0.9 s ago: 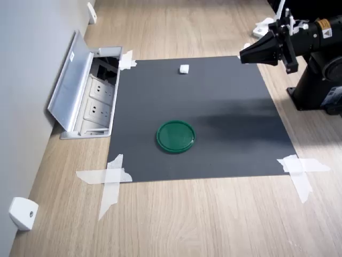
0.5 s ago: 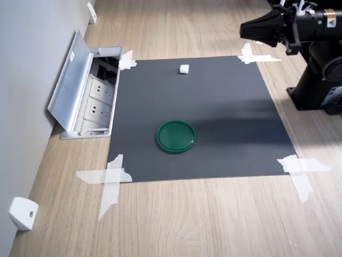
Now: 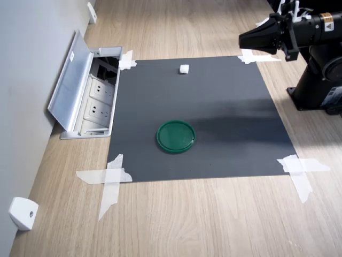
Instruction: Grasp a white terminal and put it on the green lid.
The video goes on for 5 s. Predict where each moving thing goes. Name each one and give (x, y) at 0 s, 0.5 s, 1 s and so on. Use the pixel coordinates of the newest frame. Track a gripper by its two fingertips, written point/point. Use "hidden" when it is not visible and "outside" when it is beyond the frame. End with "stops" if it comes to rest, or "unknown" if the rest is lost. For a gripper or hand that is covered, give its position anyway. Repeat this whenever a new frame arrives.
white terminal block: (184, 69) (184, 69) (184, 69) (184, 69) (184, 69) (184, 69) (184, 69) (184, 69) (182, 73) (182, 114) (176, 129)
black robot gripper: (239, 39)/(240, 44) (234, 46)/(236, 51) (230, 62)/(233, 66) (223, 67)/(228, 72) (206, 51)/(216, 62) (191, 49)/(201, 63) (184, 60)/(192, 73) (183, 65)/(190, 75) (180, 71)/(187, 77) (177, 111)/(189, 120) (170, 124)/(183, 134)

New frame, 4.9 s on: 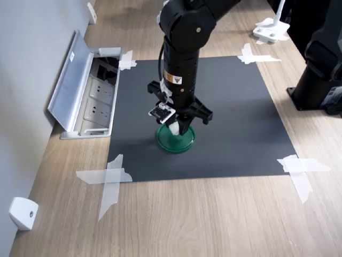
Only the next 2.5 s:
black robot gripper: (171, 125)/(182, 133) (166, 121)/(186, 137) (153, 95)/(165, 107) (177, 12)/(181, 19) (214, 33)/(216, 39) (243, 50)/(245, 55)

